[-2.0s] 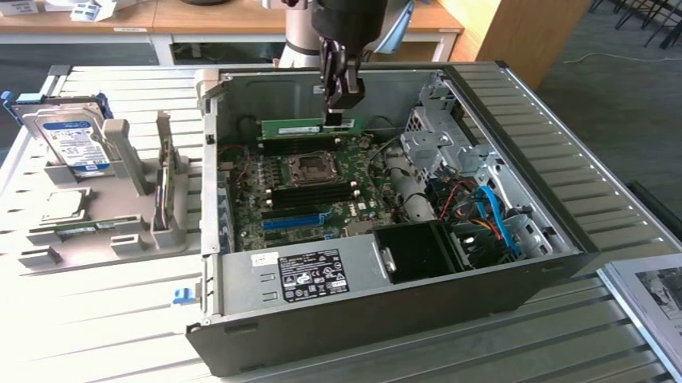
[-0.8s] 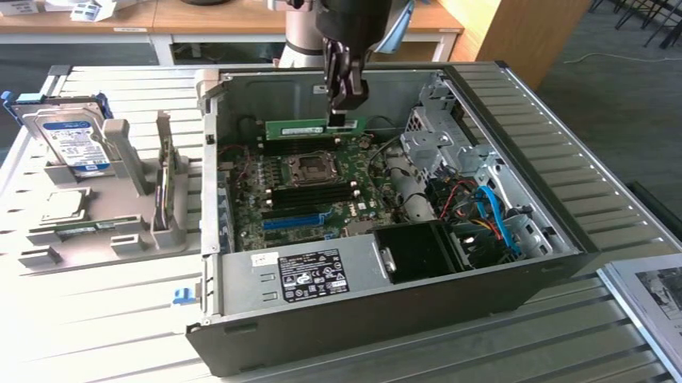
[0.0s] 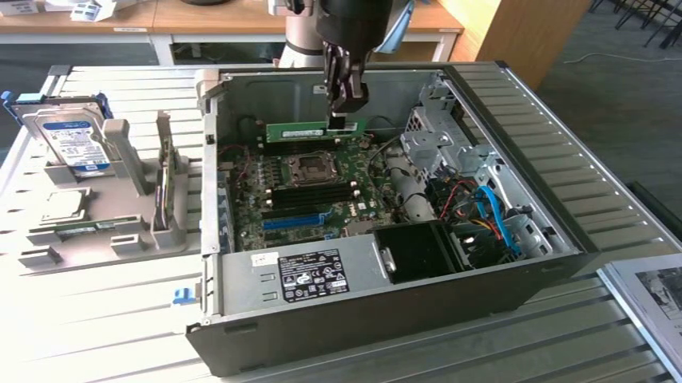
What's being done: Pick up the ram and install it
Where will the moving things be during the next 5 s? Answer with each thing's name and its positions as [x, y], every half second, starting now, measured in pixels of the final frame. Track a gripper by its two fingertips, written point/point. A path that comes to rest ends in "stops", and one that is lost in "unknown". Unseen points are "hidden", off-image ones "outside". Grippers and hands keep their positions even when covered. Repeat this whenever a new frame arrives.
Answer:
green RAM stick: [315, 131] [316, 131] [319, 131] [322, 131] [322, 131] [322, 132] [322, 135] [322, 138] [321, 141] [321, 144] [321, 148]
black robot gripper: [337, 130]/[337, 124] [337, 130]/[337, 124] [341, 129]/[341, 124] [343, 129]/[343, 123] [343, 129]/[343, 123] [343, 130]/[343, 124] [342, 132]/[342, 127] [342, 136]/[342, 130] [341, 139]/[341, 134] [341, 142]/[341, 137] [340, 145]/[340, 140]

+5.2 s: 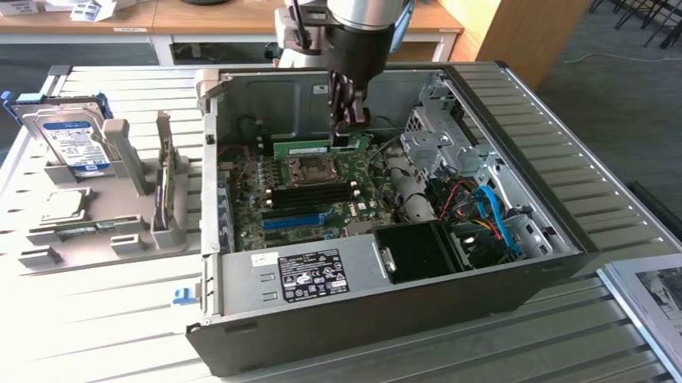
green RAM stick: [321, 149] [320, 152] [320, 155] [320, 158] [320, 161] [319, 163] [319, 166] [319, 169] [318, 171] stops
black robot gripper: [340, 147]/[340, 141] [340, 150]/[340, 145] [340, 153]/[340, 148] [339, 156]/[339, 151] [339, 159]/[339, 153] [338, 161]/[338, 156] [338, 164]/[338, 159] [337, 167]/[337, 161] [337, 169]/[337, 163] stops

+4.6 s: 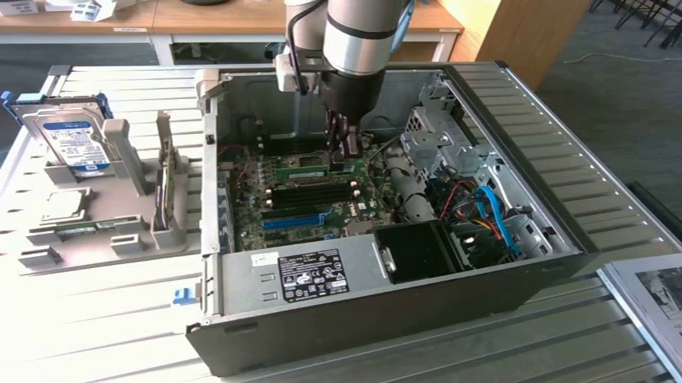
green RAM stick: [318, 173] [318, 176] [318, 178] [318, 180] [317, 182] [317, 184] stops
black robot gripper: [337, 171]/[337, 166] [336, 174]/[336, 169] [336, 176]/[336, 171] [335, 178]/[335, 173] [335, 180]/[335, 175] [335, 182]/[335, 177] stops

